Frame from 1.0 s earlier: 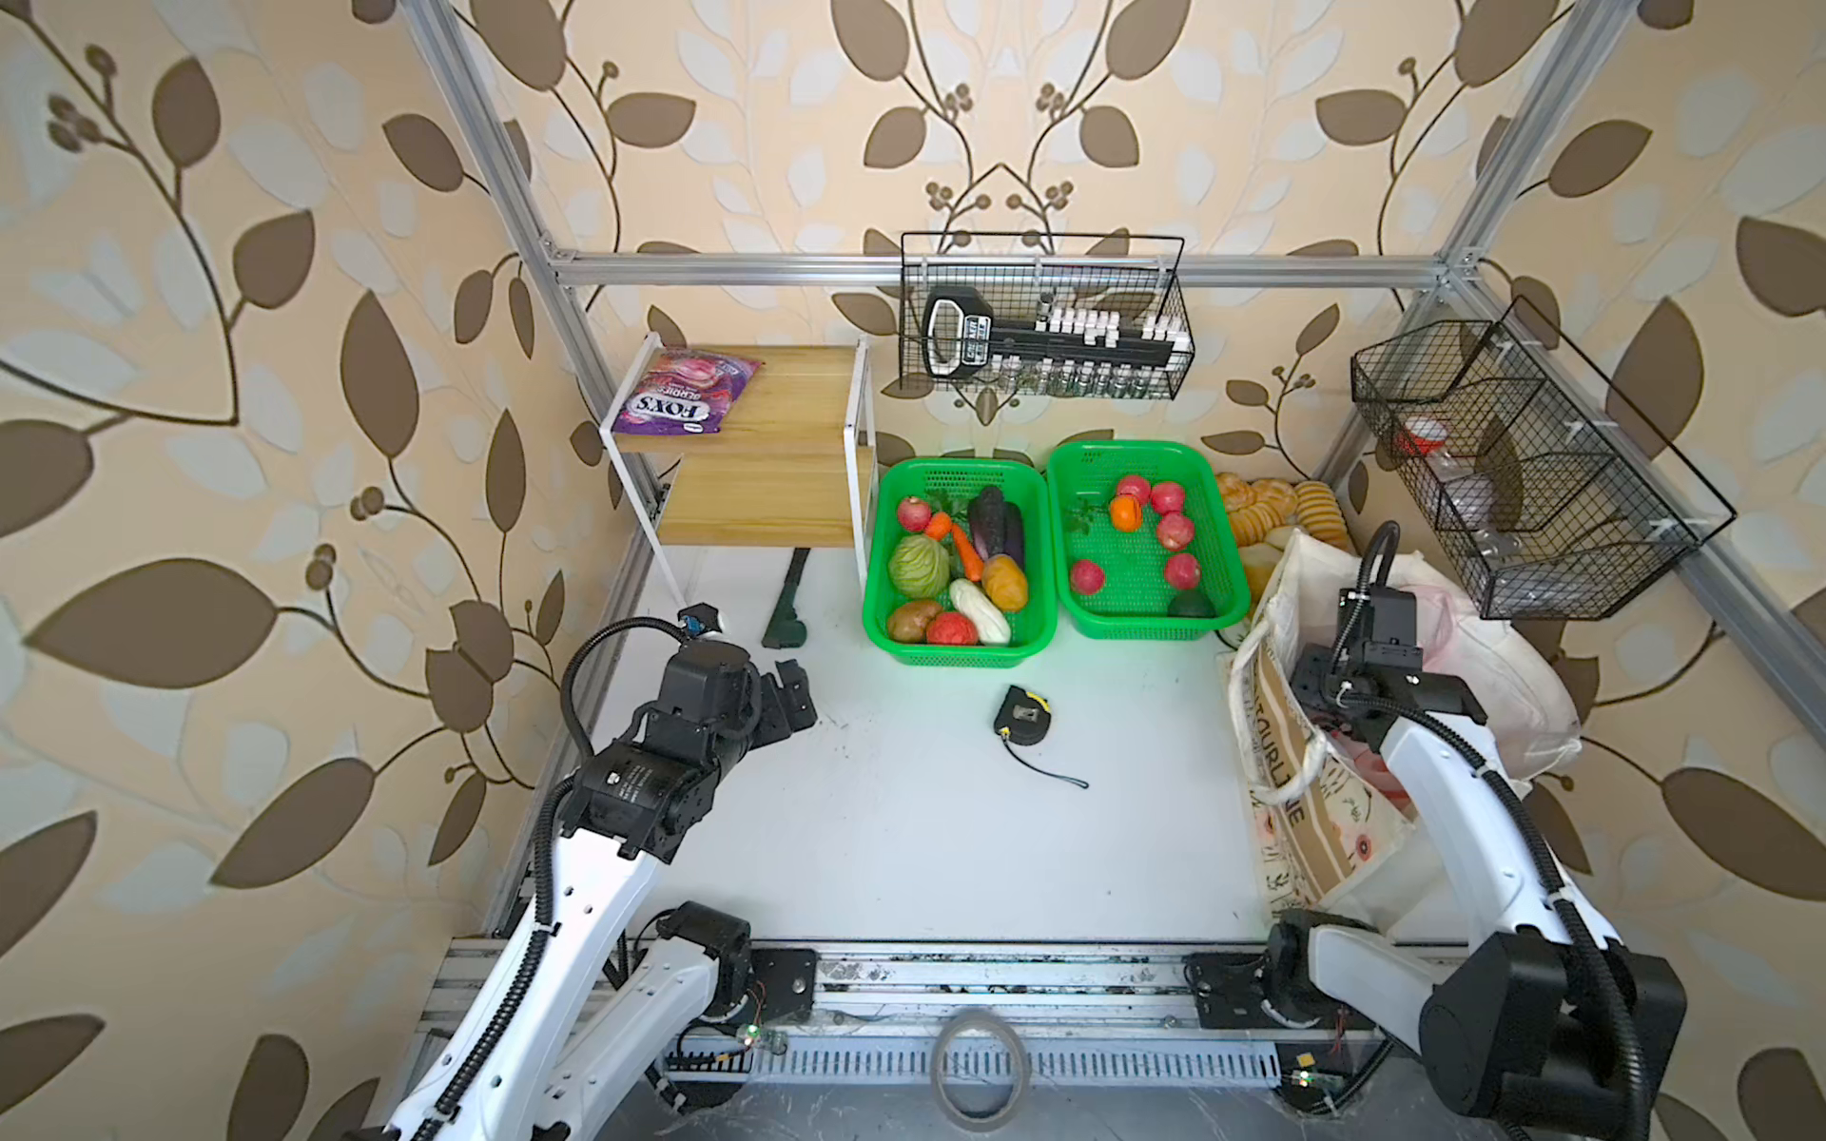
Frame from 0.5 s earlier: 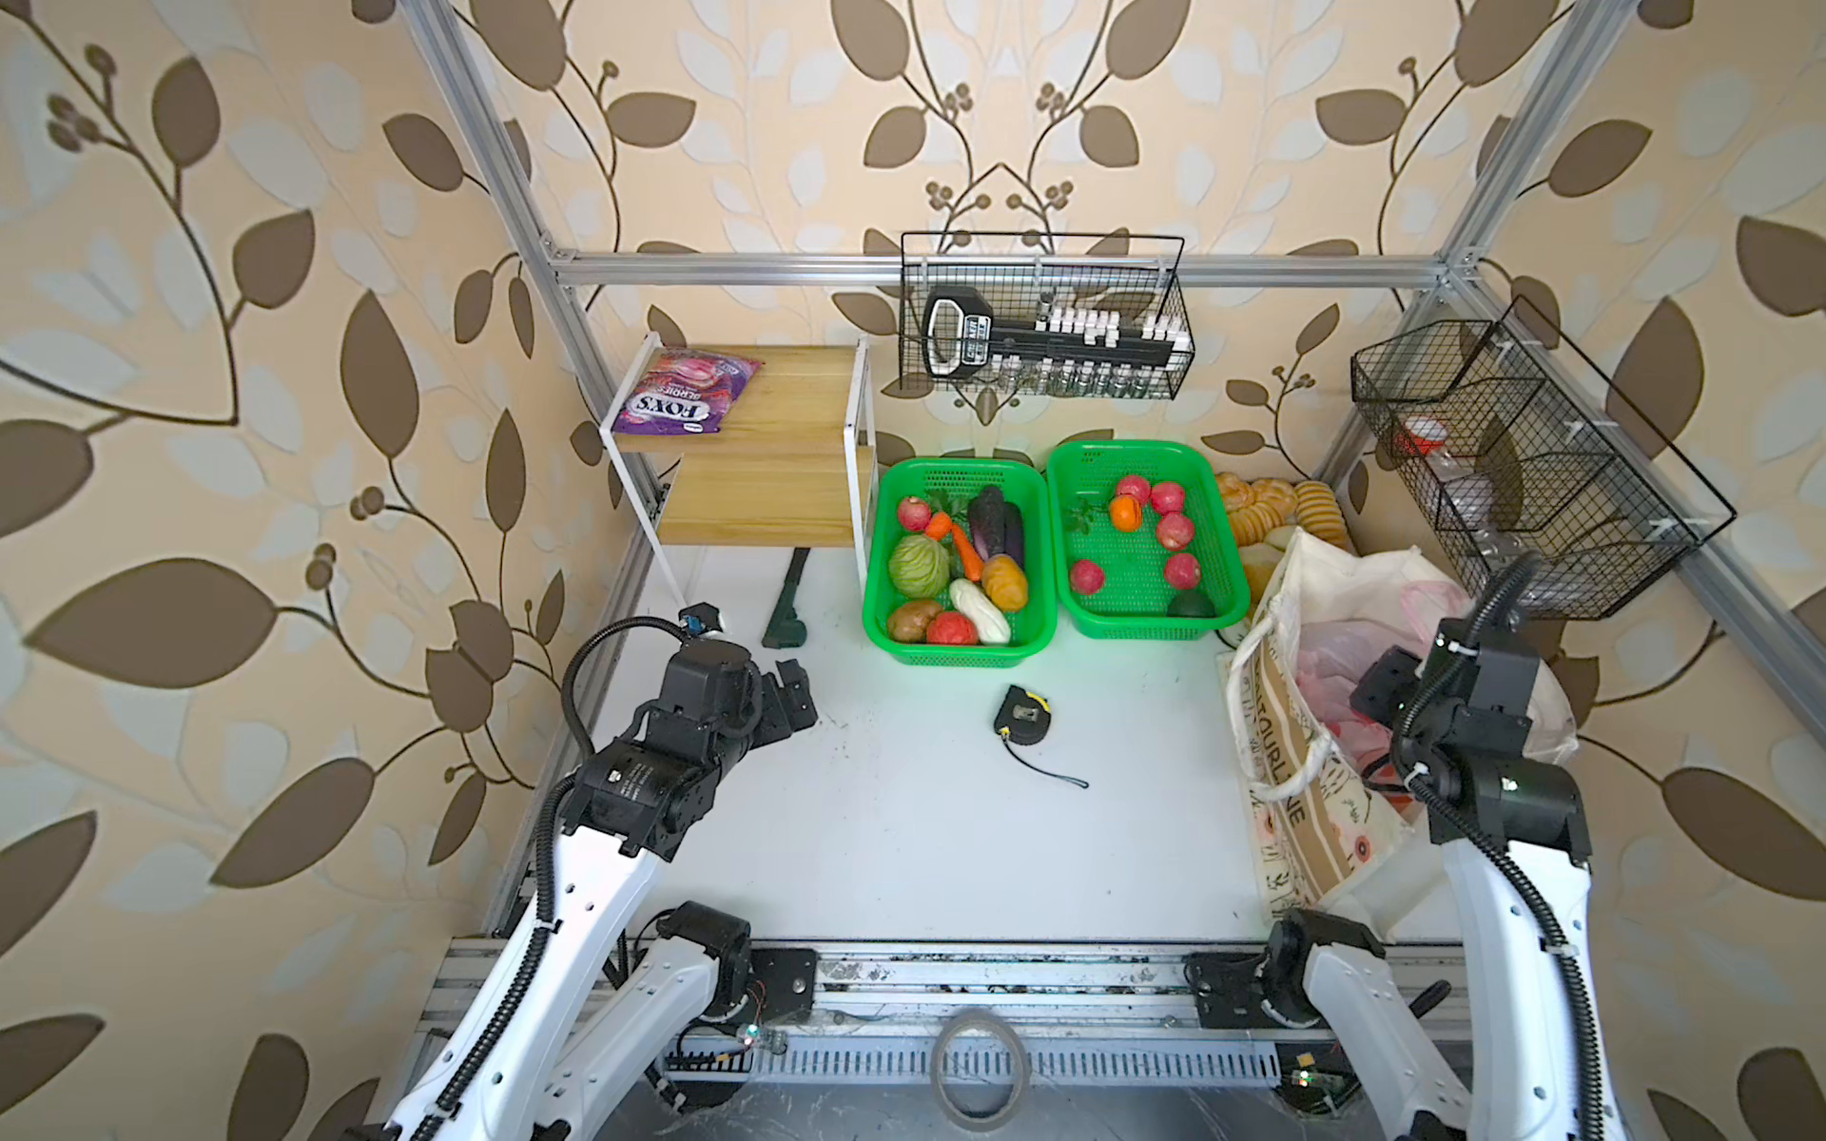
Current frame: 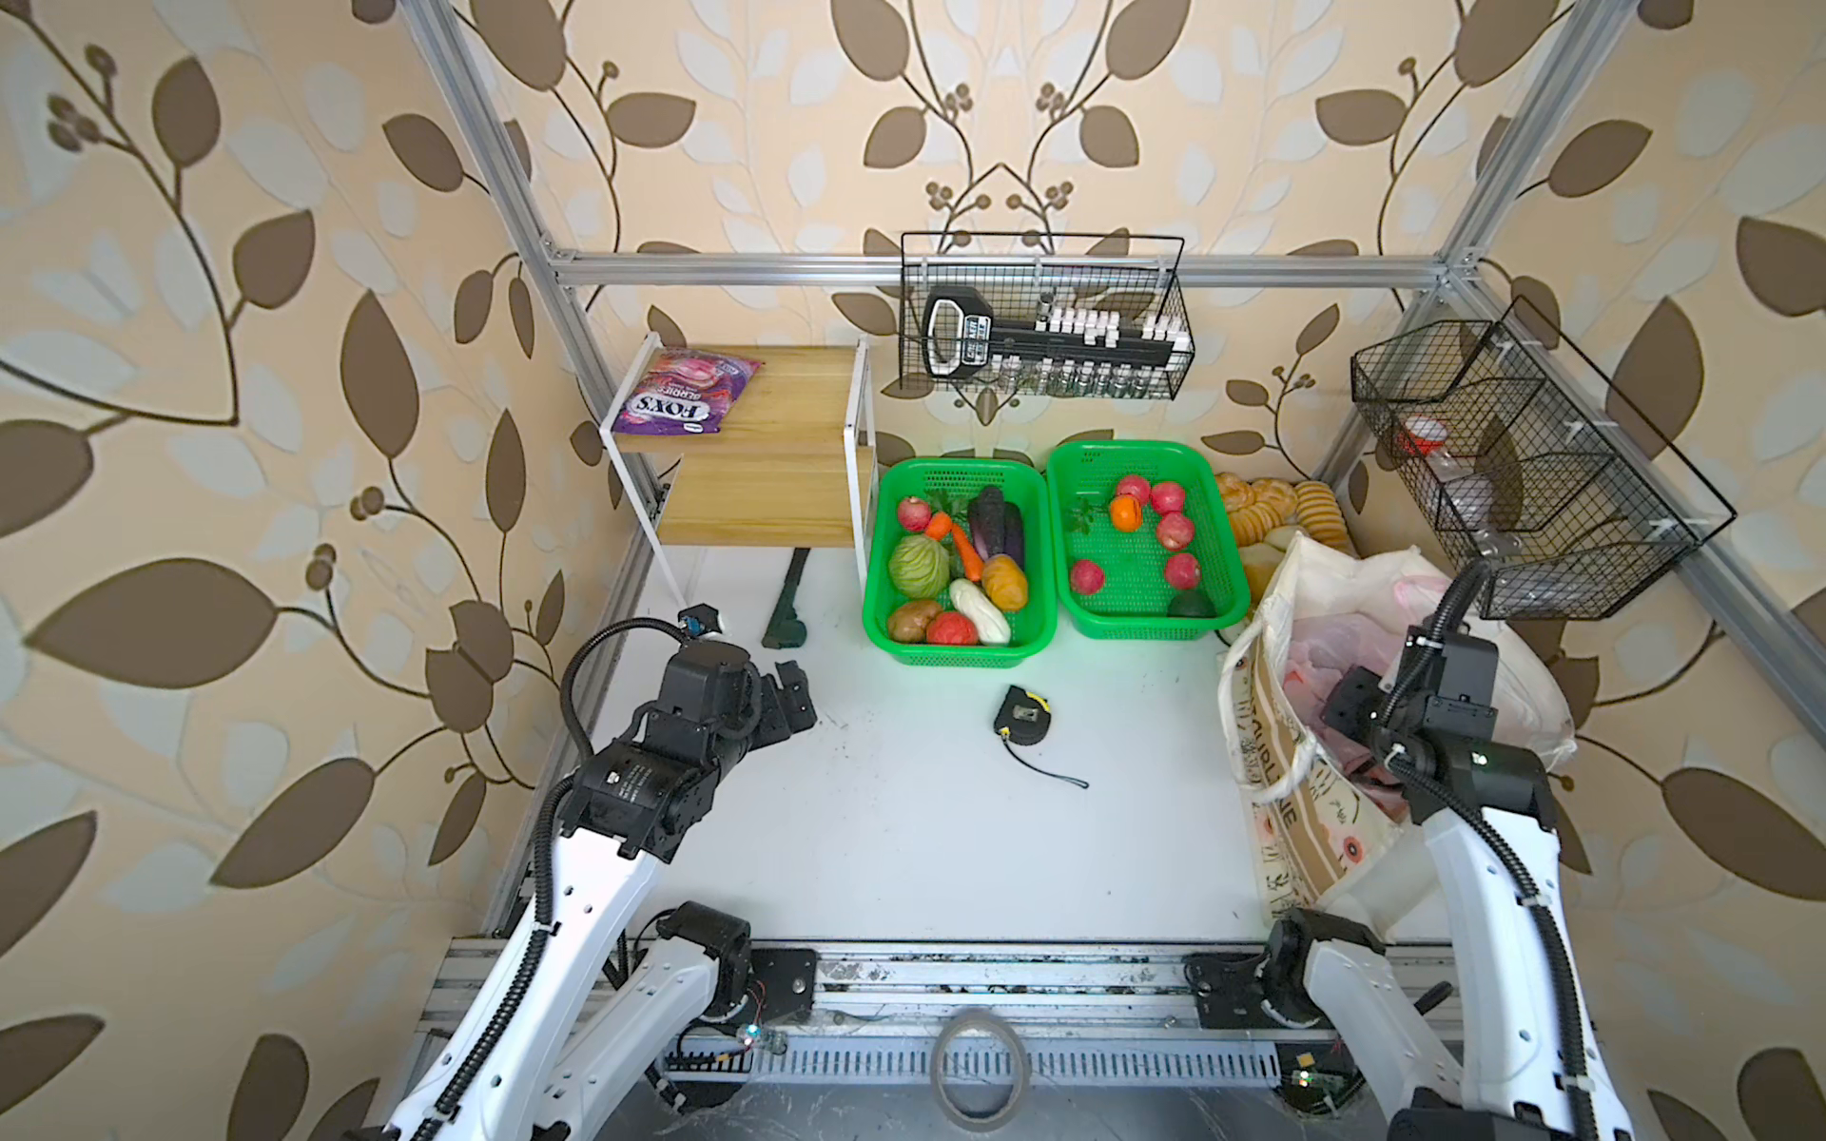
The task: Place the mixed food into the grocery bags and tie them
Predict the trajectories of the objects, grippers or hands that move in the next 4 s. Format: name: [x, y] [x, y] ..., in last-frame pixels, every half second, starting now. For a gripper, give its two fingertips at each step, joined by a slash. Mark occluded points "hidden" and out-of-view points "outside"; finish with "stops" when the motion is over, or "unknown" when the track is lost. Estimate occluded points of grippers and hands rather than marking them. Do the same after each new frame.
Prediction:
pink plastic bag: [1367, 693] [1381, 685] [1381, 687] [1401, 687] [1398, 690] [1432, 682] stops
cream canvas tote bag: [1389, 733] [1401, 730] [1404, 727] [1418, 722] [1418, 716] stops
robot's left gripper: [724, 703]/[802, 678] [716, 699]/[796, 676] [706, 697]/[787, 673] [711, 704]/[789, 678] [707, 696]/[784, 673] [699, 672]/[774, 654] [702, 674]/[772, 661] stops
robot's right gripper: [1338, 689]/[1378, 711] [1105, 634]/[1155, 609] [1124, 670]/[1174, 659] [1197, 672]/[1248, 668] [1180, 681]/[1229, 674] [1184, 664]/[1256, 663] stops

